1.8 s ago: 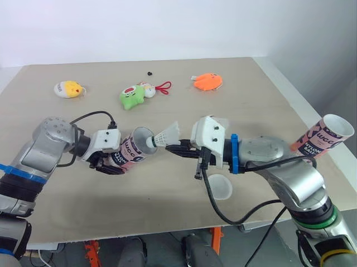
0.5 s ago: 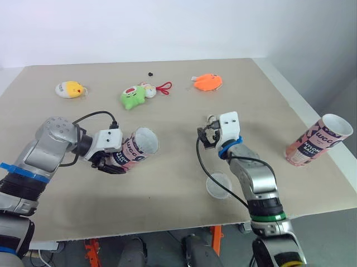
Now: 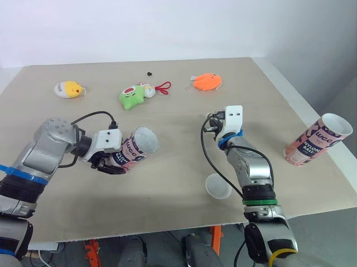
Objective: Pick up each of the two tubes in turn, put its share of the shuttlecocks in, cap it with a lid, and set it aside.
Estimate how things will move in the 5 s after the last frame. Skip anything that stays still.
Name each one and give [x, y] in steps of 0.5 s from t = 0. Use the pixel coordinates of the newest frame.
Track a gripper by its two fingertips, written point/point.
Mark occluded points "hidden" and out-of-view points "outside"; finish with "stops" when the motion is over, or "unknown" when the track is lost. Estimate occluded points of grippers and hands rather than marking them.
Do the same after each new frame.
pink shuttlecock tube: [133, 150] [133, 149] [133, 149] [133, 149] [134, 149] [144, 147] [169, 147] [179, 147] [179, 146] [182, 147] [184, 147]
white shuttlecock: [218, 123] [163, 127] [143, 140] [142, 142] hidden [151, 139] [170, 136] [178, 135] [178, 135] [183, 137] hidden
translucent white round lid: [219, 186] [219, 186] [219, 186] [219, 186] [219, 186] [219, 186] [219, 186] [219, 185] [220, 183] [199, 127] [189, 124]
left gripper: [127, 172]/[122, 155] [127, 172]/[122, 155] [127, 173]/[123, 155] [127, 173]/[122, 155] [129, 173]/[124, 155] [142, 171]/[136, 154] [177, 167]/[164, 154] [191, 165]/[176, 153] [192, 164]/[176, 153] [194, 164]/[179, 152] [195, 164]/[180, 152]
right gripper: [212, 123]/[217, 122] [161, 138]/[163, 135] [142, 148]/[146, 130] [143, 141]/[144, 138] [142, 142]/[142, 139] [162, 142]/[162, 136] [199, 173]/[199, 154] [214, 182]/[214, 165] [214, 176]/[215, 171] [195, 116]/[196, 112] [183, 112]/[184, 109]

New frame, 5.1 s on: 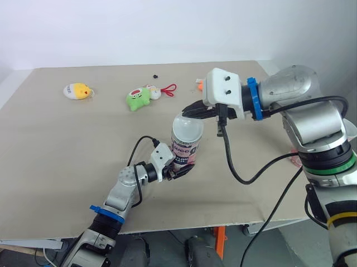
right gripper: [182, 115]/[182, 112] [182, 120]/[183, 117] [182, 125]/[183, 121] [183, 124]/[183, 120] [183, 120]/[183, 116] [183, 122]/[183, 118] [183, 123]/[183, 120] [181, 123]/[181, 119] [179, 123]/[179, 120] [178, 129]/[176, 116] [176, 123]/[172, 93]

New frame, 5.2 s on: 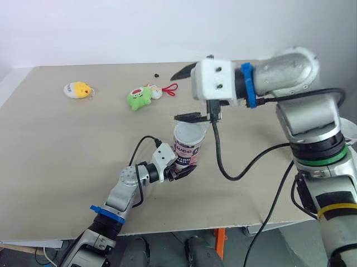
translucent white round lid: [190, 131] [190, 131] [190, 132] [190, 131] [190, 132] [190, 132] [190, 132] [191, 132] [191, 127] [195, 123] [196, 124]
right gripper: [174, 117]/[170, 80] [185, 115]/[184, 107] [190, 131]/[189, 128] [190, 133]/[189, 130] [187, 135]/[186, 132] [185, 134]/[184, 131] [184, 132]/[183, 129] [184, 129]/[183, 126] [187, 126]/[184, 115] [188, 133]/[182, 100] [186, 131]/[183, 108]

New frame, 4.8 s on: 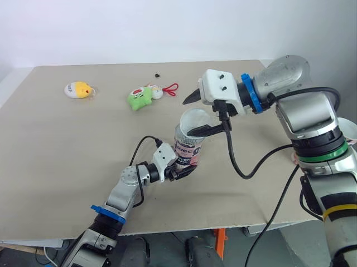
translucent white round lid: [195, 123] [196, 125] [193, 126] [193, 127] [192, 130] [190, 131] [189, 131] [188, 132] [186, 133] [187, 135] [189, 135]
right gripper: [187, 134]/[182, 103] [186, 126]/[184, 115] [185, 129]/[183, 111] [185, 127]/[182, 112] [182, 124]/[182, 119] [180, 124]/[180, 120] [179, 124]/[178, 121] [177, 126]/[177, 122] [176, 127]/[176, 123] [176, 133]/[174, 116] [182, 138]/[179, 121]

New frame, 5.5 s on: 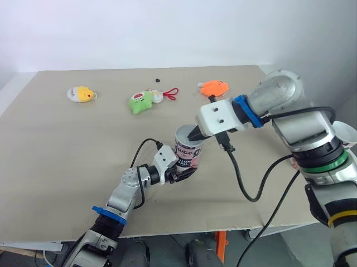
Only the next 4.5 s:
pink shuttlecock tube: [188, 150] [188, 155] [188, 158] [186, 156] [185, 155] [227, 140] [269, 126] [285, 121] [284, 123] [283, 125]
translucent white round lid: [190, 136] [190, 141] [190, 145] [187, 143] [184, 140] [232, 124] [281, 109] [300, 104] [298, 106] [296, 107]
left gripper: [197, 168]/[182, 156] [192, 178]/[181, 160] [187, 186]/[179, 164] [183, 187]/[176, 165] [179, 189]/[172, 167] [183, 174]/[174, 152] [187, 158]/[176, 137] [178, 154]/[165, 135] [160, 157]/[146, 141] [147, 159]/[130, 146]
right gripper: [189, 140]/[187, 137] [197, 130]/[200, 112] [202, 126]/[209, 98] [190, 151]/[200, 128] [177, 175]/[191, 159] [213, 161]/[229, 150] [248, 147]/[266, 140] [246, 146]/[265, 139] [220, 152]/[238, 142] [199, 157]/[216, 145]

